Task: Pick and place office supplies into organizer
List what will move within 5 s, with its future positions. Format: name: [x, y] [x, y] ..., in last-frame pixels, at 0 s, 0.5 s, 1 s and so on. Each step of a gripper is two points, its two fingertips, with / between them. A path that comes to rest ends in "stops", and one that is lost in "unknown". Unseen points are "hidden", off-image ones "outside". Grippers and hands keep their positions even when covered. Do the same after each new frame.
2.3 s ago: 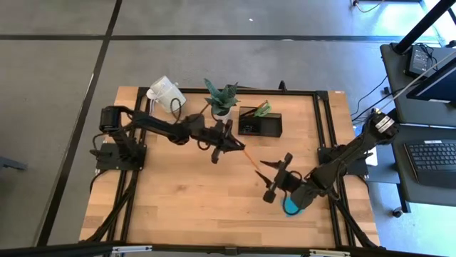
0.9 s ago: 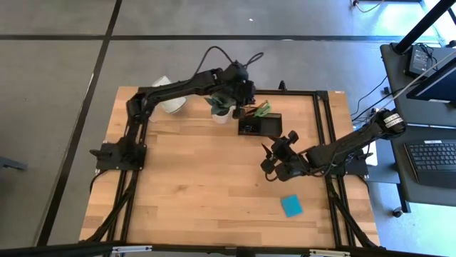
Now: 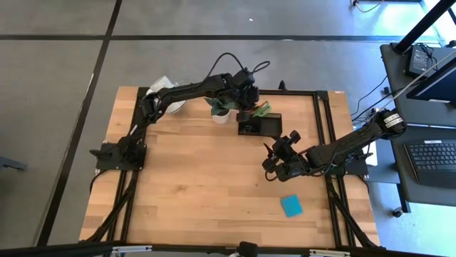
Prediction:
robot's left gripper: [255, 106]/[255, 108] [251, 100]/[250, 107] [259, 132]/[256, 138] [283, 177]/[279, 183] [288, 192]/[285, 198] [288, 196]/[286, 202] [287, 196]/[285, 202] [287, 193]/[286, 199] [286, 194]/[285, 199] [285, 193]/[284, 199] [283, 194]/[282, 197]
robot's right gripper: [264, 144]/[271, 137] [265, 148]/[271, 140] [277, 185]/[278, 175] [295, 211]/[296, 204] [298, 212]/[299, 207] [298, 220]/[299, 214] [297, 225]/[298, 211] [298, 221]/[297, 207] [296, 213]/[296, 200] [288, 207]/[290, 195] [288, 204]/[289, 194]

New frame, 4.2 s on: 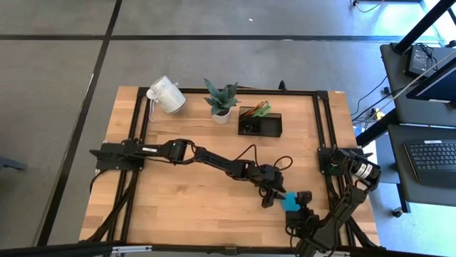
blue sticky note pad: [289, 203] [288, 202] [287, 202] [287, 202] [287, 201] [291, 195] [282, 183] [276, 165] hidden hidden hidden
robot's left gripper: [286, 194]/[285, 199] [284, 194]/[283, 198] [282, 194]/[282, 196] [282, 194]/[282, 197] [282, 193]/[282, 195] [274, 182]/[273, 184] [262, 161]/[262, 163] [217, 136]/[218, 138] [195, 136]/[195, 138] stops
robot's right gripper: [294, 209]/[295, 196] [288, 206]/[289, 194] [288, 201]/[290, 193] [288, 202]/[289, 197] [287, 203]/[288, 201] [292, 194]/[292, 194] [283, 182]/[284, 182] [280, 165]/[280, 165] [274, 134]/[274, 133] [272, 123]/[272, 123] [270, 119]/[270, 118]

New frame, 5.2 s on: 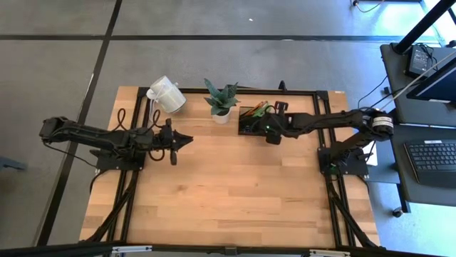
robot's left gripper: [193, 138]/[193, 139] [193, 138]/[193, 139] [193, 138]/[193, 140] [193, 138]/[193, 140] [193, 138]/[193, 140] [193, 139]/[193, 140] [192, 138]/[193, 139] [188, 135]/[188, 136] [184, 130]/[184, 131] [172, 123]/[172, 124] [170, 116]/[170, 117]
robot's right gripper: [271, 118]/[271, 118] [271, 120]/[271, 119] [273, 122]/[273, 121] [272, 123]/[272, 121] [271, 129]/[273, 122] [270, 131]/[271, 124] [267, 135]/[269, 127] [274, 136]/[276, 128] [285, 138]/[286, 131] [291, 137]/[293, 130] [291, 134]/[293, 127]

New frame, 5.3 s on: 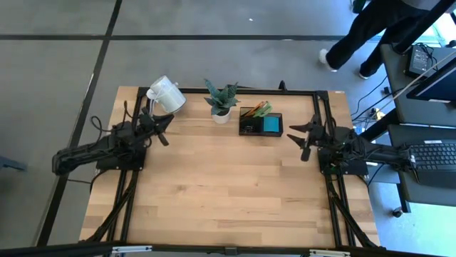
robot's right gripper: [287, 134]/[290, 127] [288, 131]/[291, 124] [289, 124]/[293, 118] stops

